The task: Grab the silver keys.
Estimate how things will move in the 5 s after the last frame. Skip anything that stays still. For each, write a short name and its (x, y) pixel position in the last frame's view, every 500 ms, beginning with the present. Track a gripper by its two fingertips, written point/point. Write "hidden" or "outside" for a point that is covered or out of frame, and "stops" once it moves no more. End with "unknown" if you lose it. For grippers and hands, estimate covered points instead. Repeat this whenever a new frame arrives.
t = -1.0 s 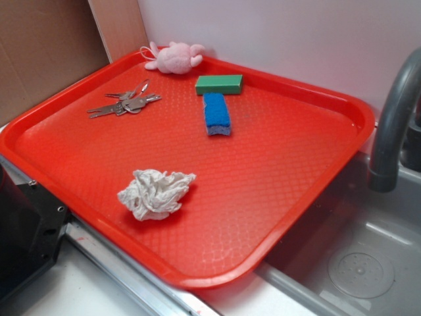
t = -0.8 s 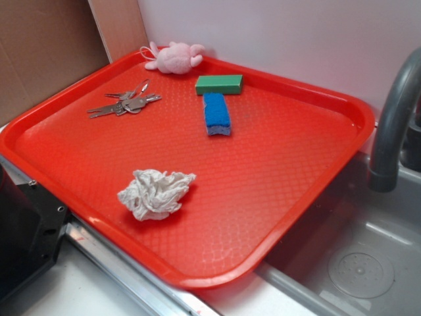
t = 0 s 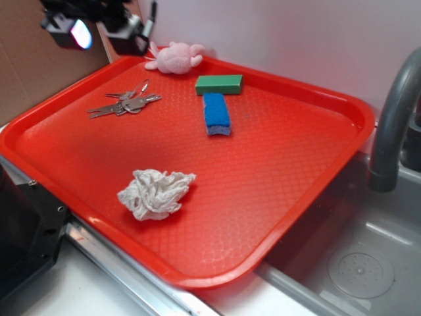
silver keys: (126, 103) (126, 103) (126, 103) (126, 103) (126, 103) (121, 108) (111, 116) stops
robot's right gripper: (88, 37)/(134, 39) (127, 79)/(168, 85) (135, 84)/(175, 89) (137, 81)/(167, 87) (145, 83)/(159, 86) (133, 94)/(148, 97) (81, 63)/(119, 67) (64, 57)/(108, 60) (71, 67)/(112, 71) (80, 82)/(112, 97) (109, 85)/(126, 108)

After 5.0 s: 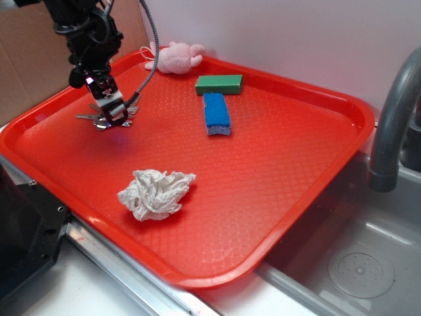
silver keys: (111, 116) (109, 115) (107, 115) (104, 116) (102, 118) (101, 119) (104, 118) (113, 113) (116, 111) (114, 111) (105, 115)
robot's right gripper: (109, 85)/(126, 108) (123, 96)/(138, 118) (123, 95)/(138, 118) (125, 96)/(142, 118) (120, 112)/(135, 134) (120, 110)/(136, 132) (121, 109)/(137, 131) (129, 109)/(141, 124) (135, 111)/(141, 118) (135, 111)/(140, 117) (104, 99)/(111, 104)

